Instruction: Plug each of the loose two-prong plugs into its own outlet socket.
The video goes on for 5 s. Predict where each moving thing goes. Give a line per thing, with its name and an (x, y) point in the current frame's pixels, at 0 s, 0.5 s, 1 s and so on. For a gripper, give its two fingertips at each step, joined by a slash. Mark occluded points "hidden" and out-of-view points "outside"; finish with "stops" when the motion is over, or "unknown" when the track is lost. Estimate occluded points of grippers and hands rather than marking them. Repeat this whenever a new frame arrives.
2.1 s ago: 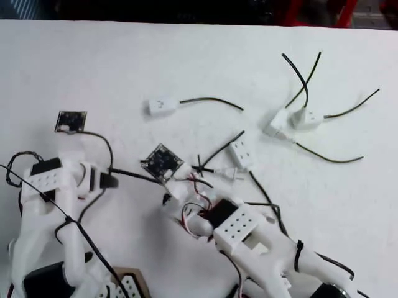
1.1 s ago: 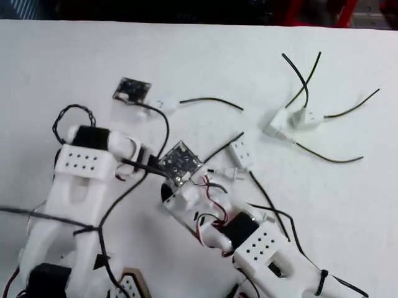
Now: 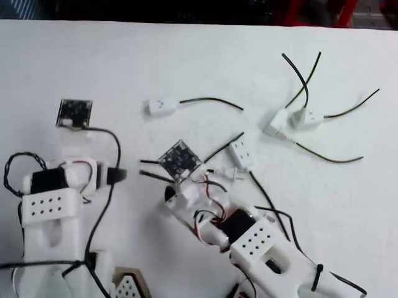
white plug with black cord: (185, 188) (183, 189) (181, 191) (180, 192) (179, 195) (169, 190) (172, 188) (177, 190) (179, 192) (182, 195) (191, 201)
left gripper: (126, 172)/(126, 176) (127, 177)/(127, 181) (127, 181)/(127, 186) stops
right gripper: (197, 201)/(205, 192) (195, 202)/(203, 193) (194, 202)/(201, 194) (193, 203)/(200, 194) (192, 204)/(199, 195) (189, 201)/(196, 192) (191, 201)/(198, 192) (194, 202)/(200, 193) (195, 203)/(202, 193) (196, 204)/(202, 194) (198, 205)/(204, 195)

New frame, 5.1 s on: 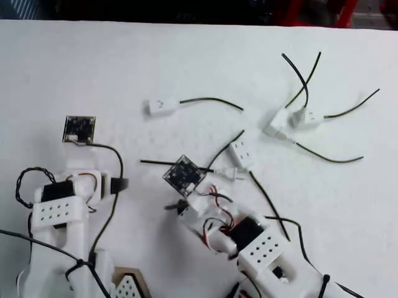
white plug with black cord: (193, 202) (193, 200) (194, 197) (192, 201) (189, 203) (185, 203) (183, 201) (178, 199) (172, 197) (170, 195) (174, 195)
left gripper: (127, 181)/(127, 186) (127, 181)/(127, 186) (127, 181)/(127, 186) (128, 182)/(128, 186) (128, 182)/(128, 186) (128, 182)/(128, 186) (128, 182)/(128, 186) (128, 182)/(128, 186) (128, 182)/(128, 186) (135, 183)/(134, 187) (151, 185)/(150, 190)

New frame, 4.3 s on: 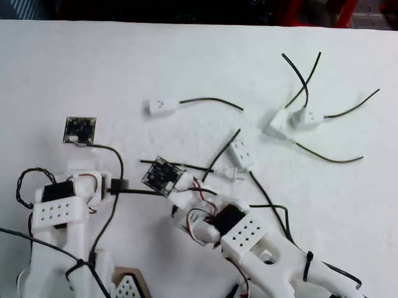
white plug with black cord: (169, 196) (172, 195) (176, 195) (179, 196) (181, 197) (183, 199) (183, 200) (183, 202) (184, 201) (184, 200) (188, 202)
left gripper: (128, 182)/(128, 186) (145, 184)/(144, 189) (161, 187)/(159, 192) (168, 191)/(166, 196) (173, 196)/(171, 201) (176, 199)/(174, 204) (176, 199)/(174, 204) (177, 199)/(175, 204) (177, 199)/(175, 204) (177, 199)/(175, 204) (167, 192)/(166, 196)

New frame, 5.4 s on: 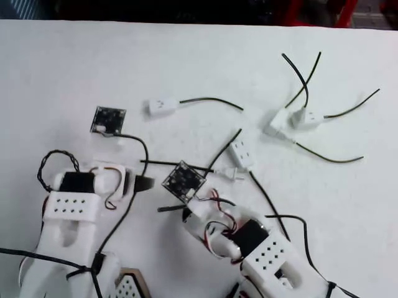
white plug with black cord: (192, 204) (187, 207) (192, 215) (189, 210) (186, 205) (176, 209) (157, 246) (157, 246) (157, 246) (157, 250) (165, 258)
left gripper: (154, 181)/(153, 186) (146, 176)/(146, 181) (145, 176)/(144, 180) (145, 176)/(144, 180) (145, 176)/(144, 180) (145, 176)/(144, 180) (143, 174)/(143, 179) (134, 168)/(134, 173) (124, 166)/(124, 171) stops
right gripper: (201, 207)/(205, 196) (200, 207)/(203, 197) (203, 209)/(200, 198) (201, 208)/(201, 197) (199, 207)/(200, 196) (195, 206)/(197, 194) (192, 217)/(193, 198) (190, 227)/(190, 207) (181, 232)/(181, 211) (178, 235)/(178, 208) (178, 239)/(175, 208)

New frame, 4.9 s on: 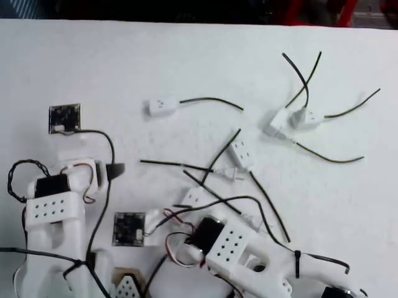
white plug with black cord: (165, 258) (165, 258) (166, 257) (166, 257) (167, 256) (189, 256) (189, 256) (187, 254) (186, 252) (185, 227) (189, 190)
left gripper: (124, 165)/(124, 170) (114, 164)/(114, 169) stops
right gripper: (178, 238)/(175, 206) (178, 241)/(175, 214) (179, 242)/(176, 216) (181, 242)/(176, 217) (182, 243)/(177, 219) (210, 241)/(203, 219) (218, 244)/(211, 222) (213, 247)/(208, 229) (208, 250)/(205, 236) (212, 233)/(214, 222) (216, 205)/(222, 196)

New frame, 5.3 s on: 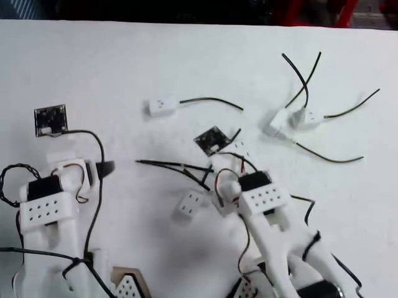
white plug with black cord: (199, 183) (197, 182) (198, 185) (198, 186) (198, 185) (200, 179) (203, 173) (206, 166) (206, 173) (205, 176) (204, 173)
right gripper: (219, 201)/(226, 192) (218, 199)/(224, 191) (218, 200)/(224, 190) (217, 199)/(222, 190) (215, 198)/(221, 188) (216, 194)/(223, 185) (219, 190)/(225, 181) (221, 186)/(228, 178) (220, 189)/(227, 180) (220, 191)/(226, 182) (220, 187)/(227, 178)

